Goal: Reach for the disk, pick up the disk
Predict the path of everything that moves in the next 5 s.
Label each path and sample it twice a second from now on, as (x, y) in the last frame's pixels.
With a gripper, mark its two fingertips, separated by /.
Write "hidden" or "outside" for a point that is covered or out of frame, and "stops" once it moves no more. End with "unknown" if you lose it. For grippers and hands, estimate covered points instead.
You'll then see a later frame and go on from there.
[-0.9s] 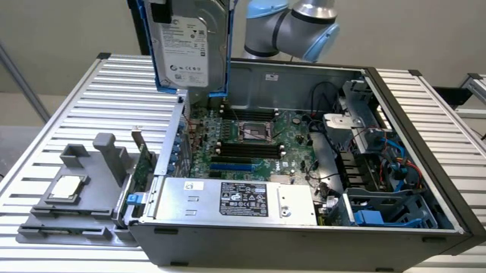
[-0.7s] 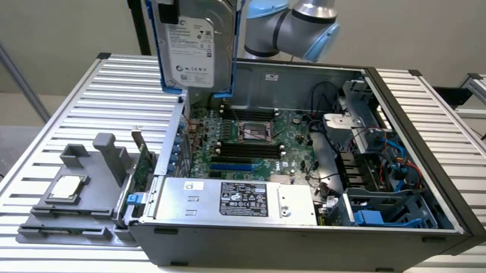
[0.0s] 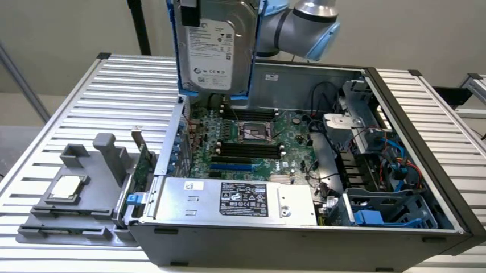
hard drive in blue caddy: (216, 41) (233, 45) (250, 49) (265, 54) (279, 59) (292, 64) (308, 69) (326, 75) (344, 80) (361, 86) (378, 93)
robot gripper: (191, 25)/(193, 17) (209, 27)/(210, 19) (227, 30)/(227, 22) (241, 35)/(241, 26) (255, 41)/(254, 32) (268, 47)/(267, 38) (285, 54)/(283, 44) (305, 60)/(301, 50) (325, 66)/(320, 56) (345, 72)/(340, 62) (366, 79)/(360, 69)

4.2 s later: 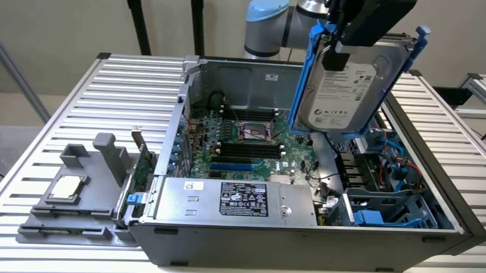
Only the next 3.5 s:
hard drive in blue caddy: (351, 83) (368, 89) (385, 95) (402, 101) (418, 108) (432, 117) (437, 122) (440, 127)
robot gripper: (333, 68)/(328, 58) (354, 75)/(348, 65) (375, 82)/(368, 71) (396, 89)/(389, 78) (416, 96)/(408, 85) (434, 107)/(426, 95) (441, 113)/(432, 101) (444, 118)/(435, 105)

